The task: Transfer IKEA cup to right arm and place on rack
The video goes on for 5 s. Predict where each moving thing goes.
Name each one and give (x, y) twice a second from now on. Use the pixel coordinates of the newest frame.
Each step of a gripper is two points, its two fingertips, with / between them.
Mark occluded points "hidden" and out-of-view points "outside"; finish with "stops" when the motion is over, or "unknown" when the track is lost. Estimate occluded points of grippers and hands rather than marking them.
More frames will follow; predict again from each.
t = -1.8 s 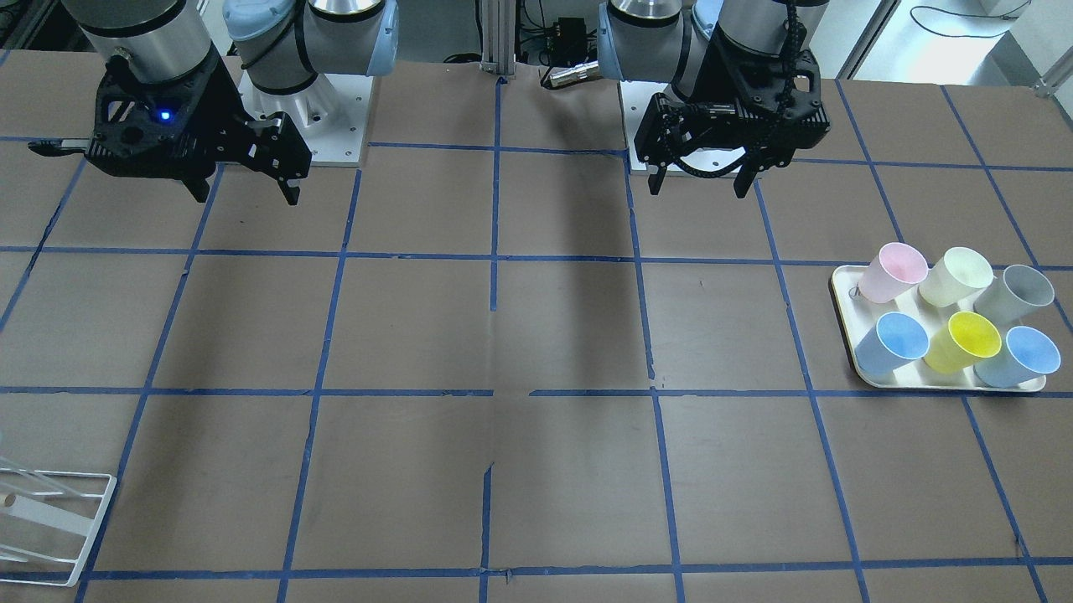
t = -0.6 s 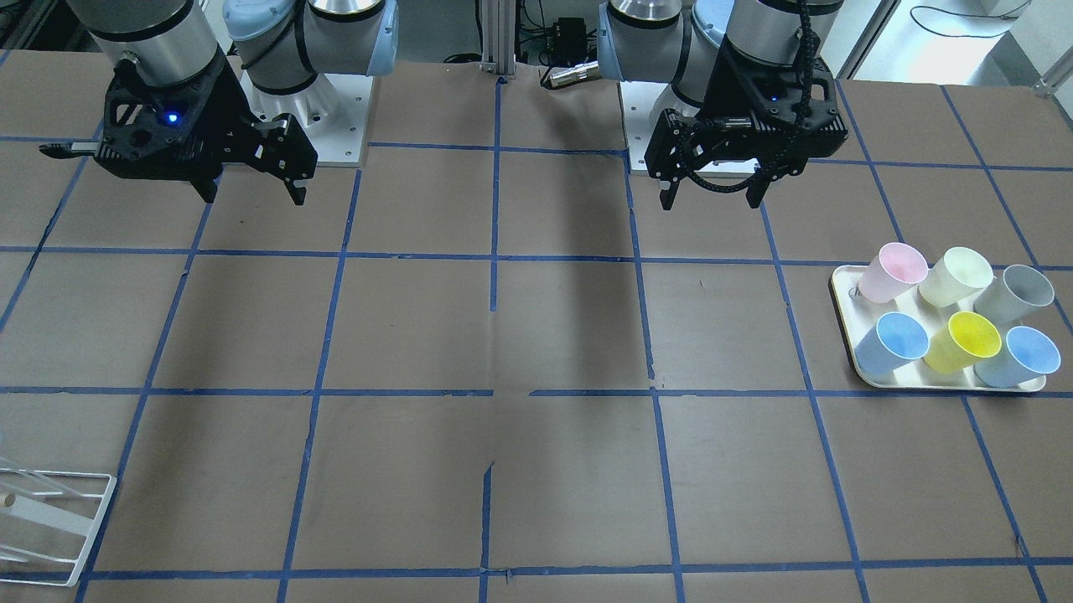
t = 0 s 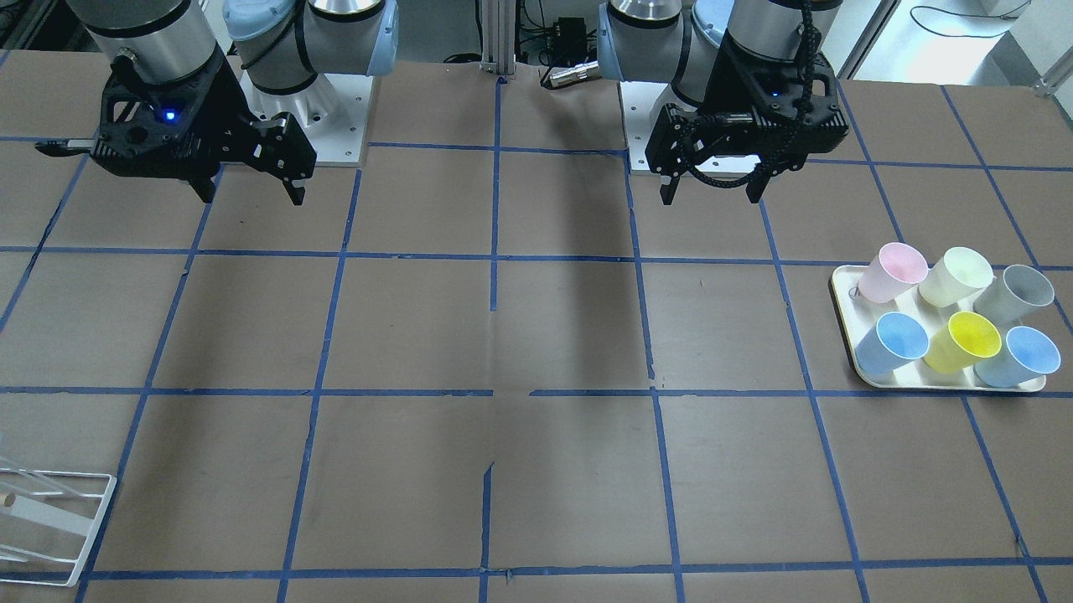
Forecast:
robot's left gripper: (748, 200)/(669, 201) (750, 199)/(671, 200) (773, 203)/(694, 205) (898, 219)/(816, 216) (999, 260)/(922, 244) (1067, 300)/(995, 280) outside/(1029, 307) outside/(1044, 340) outside/(1032, 346) (1069, 362)/(1017, 347) (1048, 362)/(1022, 355)
robot's right gripper: (297, 200)/(215, 197) (297, 201)/(215, 198) (297, 202)/(215, 199) (312, 200)/(233, 201) (379, 190)/(310, 209) (408, 179)/(357, 214) (412, 160)/(387, 206) (429, 174)/(413, 221) (450, 163)/(439, 216) (480, 126)/(467, 185) (486, 120)/(482, 181)

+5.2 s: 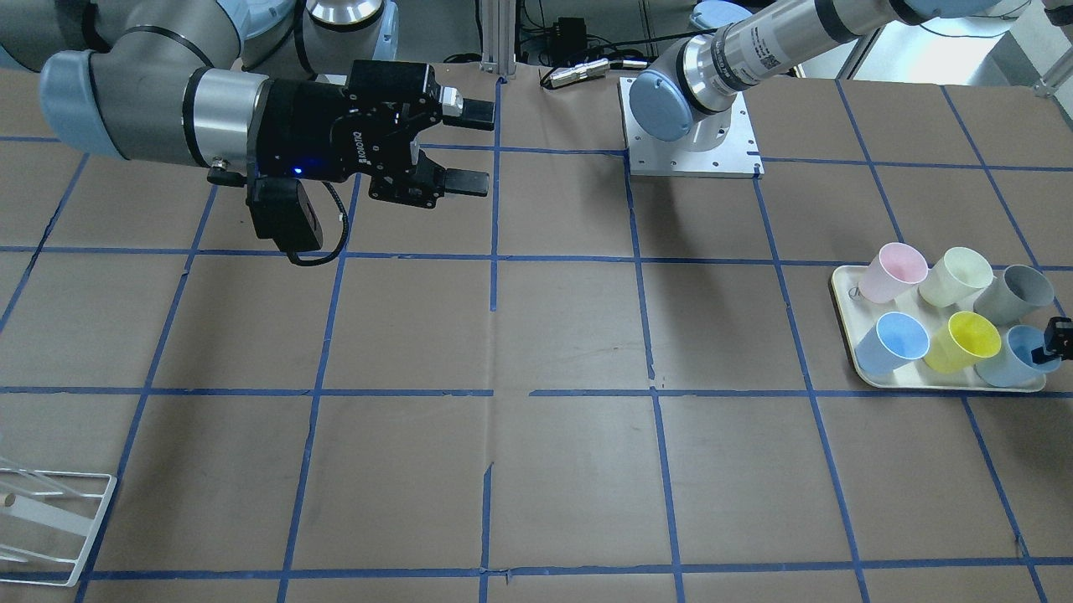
light blue cup: (1018, 357) (1025, 335) (1033, 313) (985, 266) (895, 217) (762, 182) (659, 159) (582, 142) (541, 130) (523, 123) (519, 117)
robot's left gripper: (1041, 360)/(1031, 358) (1053, 356)/(1052, 355) (1064, 327)/(1063, 327) (1021, 270)/(1020, 269) (910, 227)/(909, 226) (773, 199)/(772, 198) (651, 174)/(651, 172) (598, 168)/(598, 166) (552, 153)/(551, 151) (537, 150)/(536, 148) (528, 144)/(527, 143)
robot's right gripper: (495, 120)/(488, 182) (504, 113)/(491, 176) (505, 114)/(491, 176) (504, 118)/(492, 178) (504, 123)/(493, 184) (504, 115)/(496, 177) (503, 114)/(497, 174) (500, 110)/(497, 166) (496, 115)/(498, 162) (492, 114)/(499, 156) (496, 119)/(502, 152)

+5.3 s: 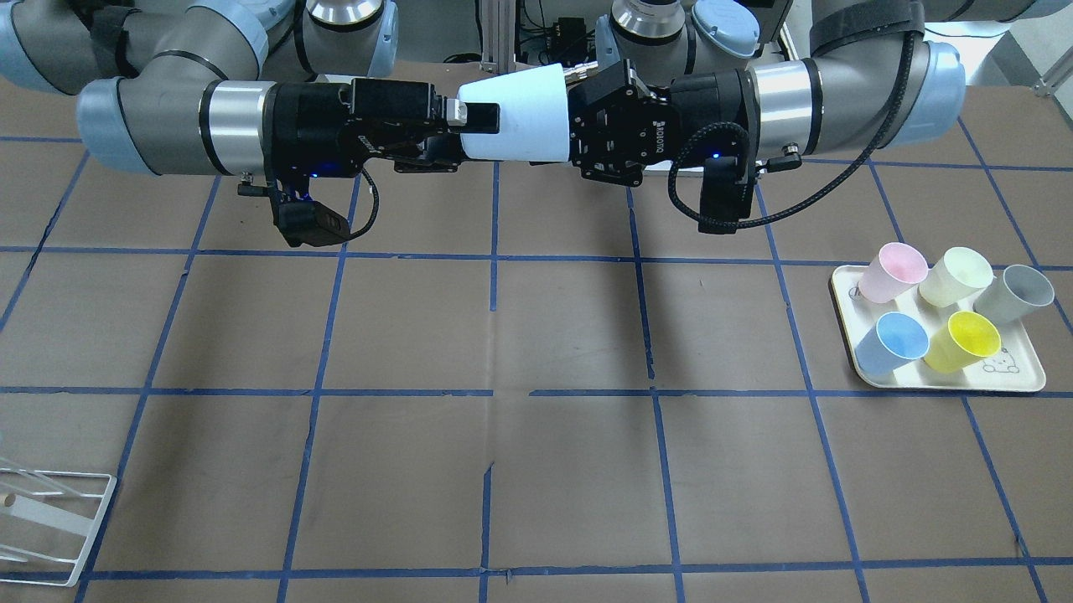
light blue cup: (516, 114) (498, 113) (480, 113) (460, 141) (430, 168) (381, 195) (332, 221) (270, 247) (196, 272) (121, 303) (41, 346)
robot's left gripper: (525, 146)/(522, 137) (548, 163)/(530, 105) (591, 158)/(565, 117) (706, 172)/(654, 151) (762, 216)/(685, 208) (760, 250)/(679, 247) (754, 227)/(676, 231) (741, 219)/(661, 221) stops
robot's right gripper: (500, 120)/(504, 147) (498, 111)/(505, 136) (456, 123)/(472, 146) (420, 146)/(439, 168) (424, 165)/(419, 182) (388, 196)/(370, 198) (344, 224)/(313, 219) (282, 233)/(235, 228) (223, 253)/(168, 250) (132, 298)/(72, 301) (45, 336)/outside

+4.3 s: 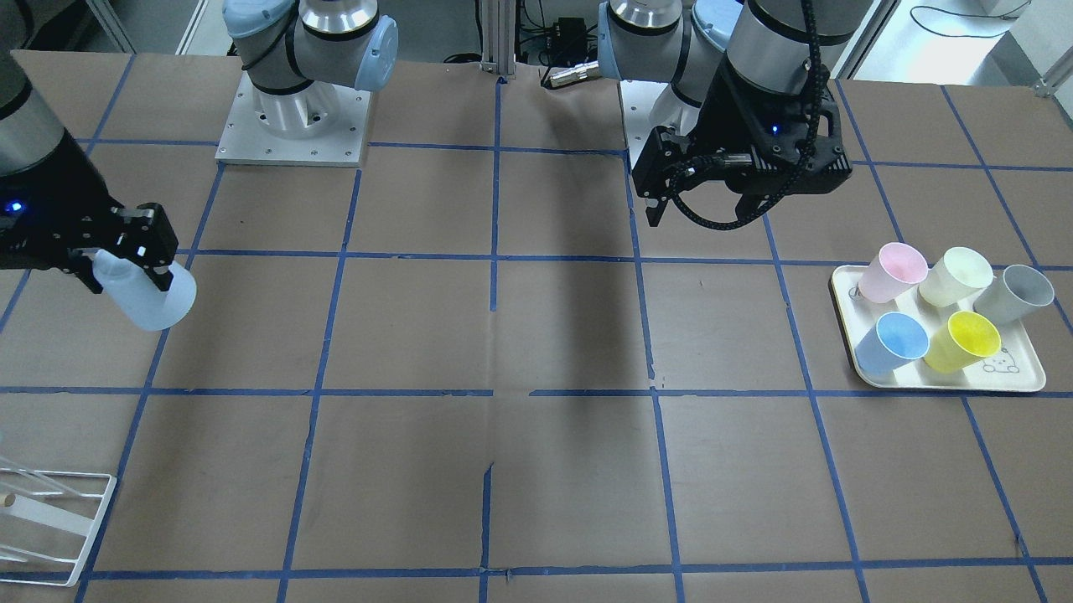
light blue cup: (146, 290) (66, 333) (22, 372) (2, 407) (0, 425) (3, 436) (10, 442) (18, 448) (27, 452) stops
robot's right gripper: (165, 283)/(106, 285) (67, 323)/(3, 329) (12, 366)/outside outside outside outside (2, 434)/outside (17, 442)/outside (28, 446)/outside (21, 440)/outside (27, 346)/outside

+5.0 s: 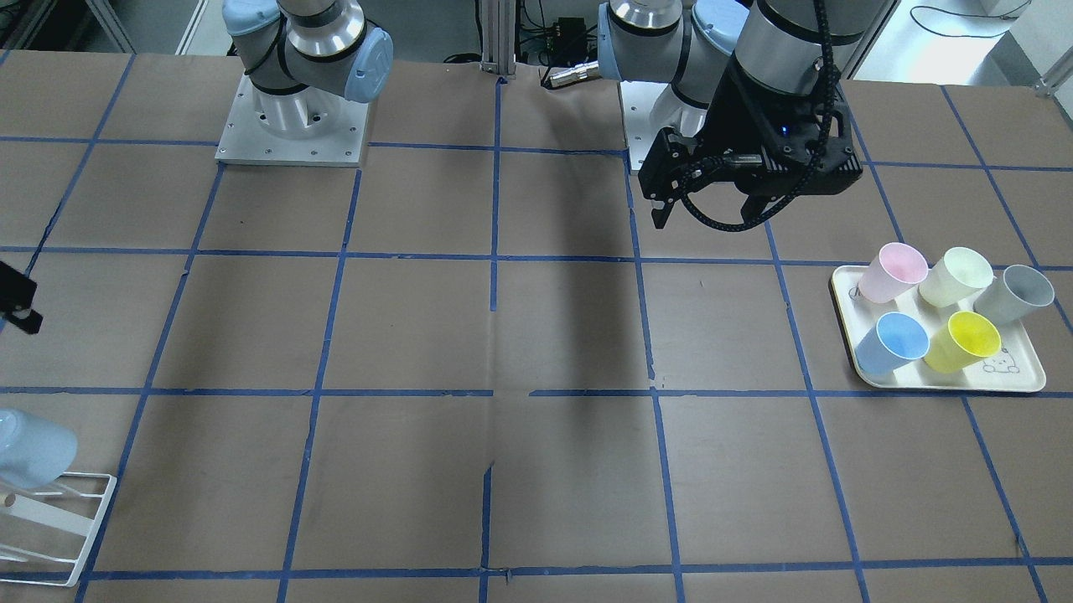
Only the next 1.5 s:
robot's right gripper: (32, 333)/outside (154, 225)/(62, 226) (270, 194)/(182, 193) (288, 165)/(204, 163)

